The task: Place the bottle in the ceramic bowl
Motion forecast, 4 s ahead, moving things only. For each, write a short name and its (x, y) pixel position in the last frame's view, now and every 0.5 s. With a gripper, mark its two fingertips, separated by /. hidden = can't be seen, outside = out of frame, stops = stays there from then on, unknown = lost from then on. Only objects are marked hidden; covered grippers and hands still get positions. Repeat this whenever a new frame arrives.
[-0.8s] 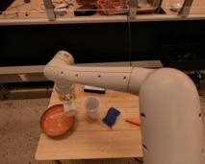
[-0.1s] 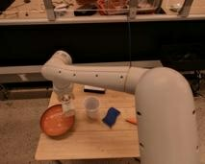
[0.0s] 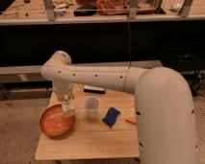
small white bottle: (67, 107) (67, 107) (67, 107) (67, 108) (66, 109) (66, 110) (65, 110) (65, 111) (64, 112)
robot's right gripper: (67, 101)/(65, 102) (67, 102)/(65, 102) (66, 102)/(65, 103) (65, 103)/(64, 103) (65, 104)/(64, 104) (64, 105)/(63, 105) (67, 105)/(59, 107) (72, 103)/(51, 110) (72, 103)/(50, 111)

